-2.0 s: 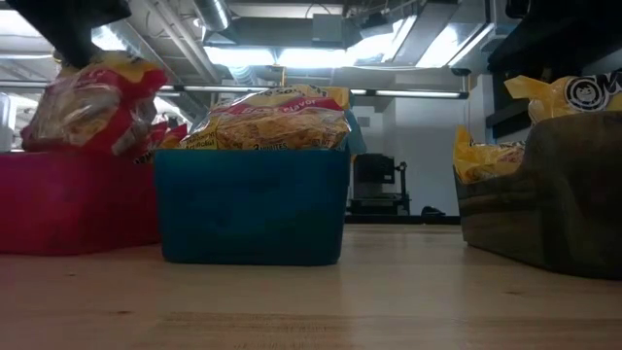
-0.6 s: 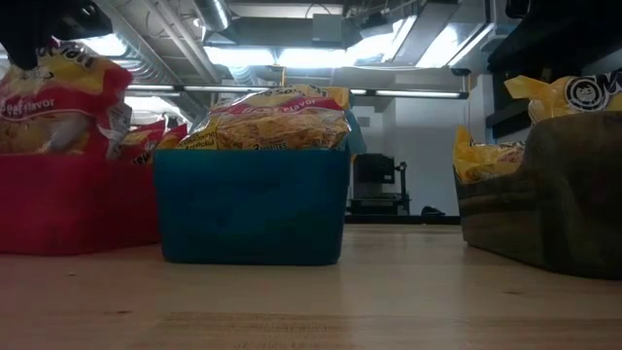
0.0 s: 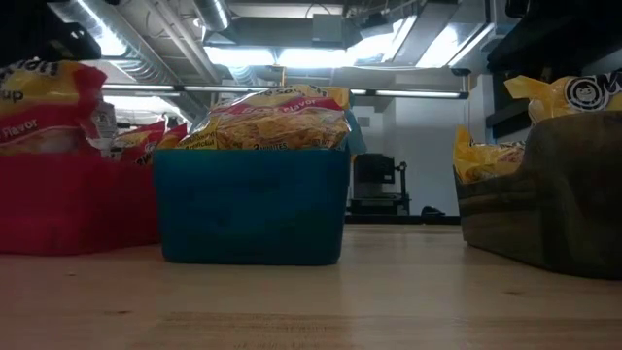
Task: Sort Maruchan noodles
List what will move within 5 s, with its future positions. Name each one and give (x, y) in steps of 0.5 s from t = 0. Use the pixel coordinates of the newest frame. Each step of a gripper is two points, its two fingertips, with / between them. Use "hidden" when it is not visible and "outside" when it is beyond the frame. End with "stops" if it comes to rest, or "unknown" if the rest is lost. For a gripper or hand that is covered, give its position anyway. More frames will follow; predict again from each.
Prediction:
red and yellow beef ramen packet: (45, 121) (42, 125) (50, 130) (54, 133) (51, 134) stops
robot's left gripper: (8, 94)/(8, 94) (21, 117)/(21, 117) (32, 129)/(32, 129) (43, 131)/(36, 128) (32, 123)/(20, 116) (33, 119)/(21, 112) (29, 110)/(13, 101) (72, 69)/(61, 57) (80, 81)/(80, 80) (64, 109)/(64, 109) (62, 129)/(61, 129)

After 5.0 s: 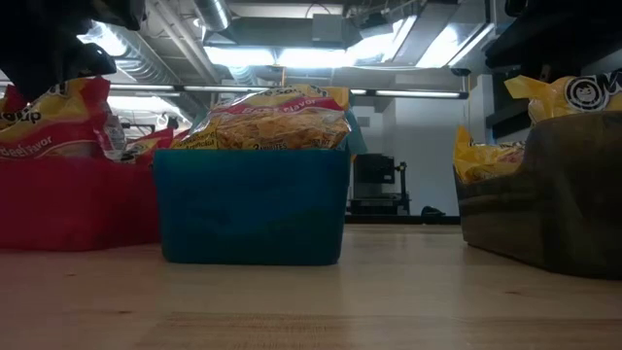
robot's left gripper: (62, 129)/(61, 129) (73, 62)/(73, 62) (71, 43)/(71, 43) (117, 60)/(117, 60) (90, 93)/(90, 92) (139, 120)/(139, 120) (173, 140)/(173, 140) (178, 174)/(178, 174) (147, 184)/(147, 184) (114, 181)/(114, 181) (141, 173)/(141, 173)
robot's right gripper: (488, 56)/(487, 62) (491, 55)/(490, 62) (491, 56)/(490, 62) (497, 54)/(496, 61) (479, 28)/(479, 35) (480, 30)/(479, 38) (478, 27)/(478, 35) (479, 27)/(478, 35) (483, 26)/(483, 34) stops

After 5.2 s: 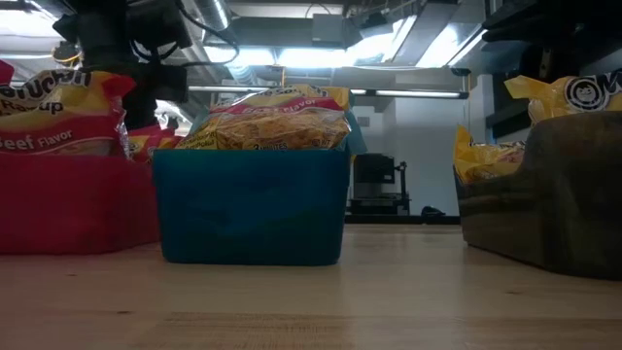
blue plastic bin: (254, 202) (254, 202) (254, 202) (254, 202) (254, 202) (254, 202) (254, 202) (254, 202) (287, 202) (284, 202) (281, 202)
robot's left gripper: (150, 170)/(150, 170) (159, 161)/(159, 161) (162, 164)/(162, 164) (203, 80)/(203, 80) (218, 103)/(218, 103) (194, 108)/(194, 108) (195, 146)/(195, 146) (206, 151)/(205, 151) (225, 159)/(225, 159) (213, 128)/(213, 128) (178, 22)/(178, 21)
robot's right gripper: (484, 28)/(484, 36) (485, 31)/(485, 38) (485, 31)/(484, 39) (484, 30)/(483, 38) (484, 31)/(484, 38) (534, 9)/(531, 20) (555, 12)/(551, 23) (555, 12)/(551, 23) (555, 12)/(551, 23) stops

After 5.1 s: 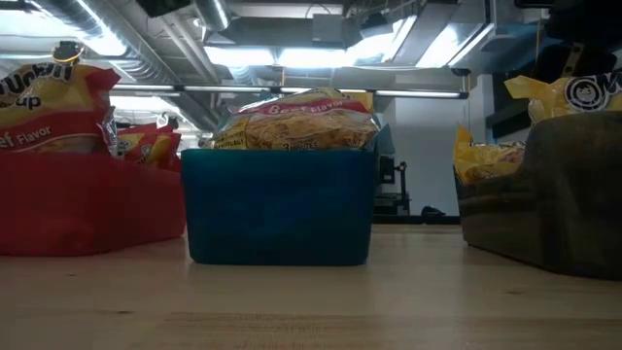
robot's left gripper: (157, 16)/(156, 16) (107, 43)/(106, 43) (120, 50)/(120, 50) (120, 50)/(119, 50) (120, 51)/(119, 50) (120, 51)/(119, 50) (120, 50)/(119, 50) (120, 51)/(119, 50) (140, 23)/(140, 23) outside (138, 35)/(138, 35)
robot's right gripper: (556, 12)/(552, 23) (526, 25)/(523, 34) outside outside (545, 21)/(536, 27) (536, 49)/(528, 53) (511, 75)/(505, 79) stops

